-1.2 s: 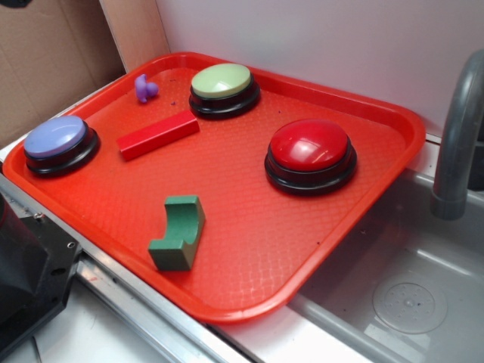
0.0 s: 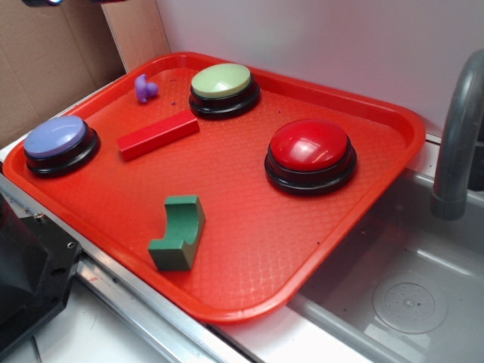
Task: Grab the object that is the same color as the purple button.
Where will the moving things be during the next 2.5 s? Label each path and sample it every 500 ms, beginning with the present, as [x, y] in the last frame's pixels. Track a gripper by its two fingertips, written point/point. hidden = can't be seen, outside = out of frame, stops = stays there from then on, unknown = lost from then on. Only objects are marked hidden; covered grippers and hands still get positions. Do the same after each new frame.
small purple toy duck: [145, 88] [145, 88] [145, 88] [145, 88] [147, 88] [144, 77]
robot's right gripper: [58, 9]/[112, 4] [83, 35]/[134, 19] [110, 71]/[156, 56] [122, 97]/[165, 84] [137, 99]/[168, 90] [138, 73]/[165, 64]

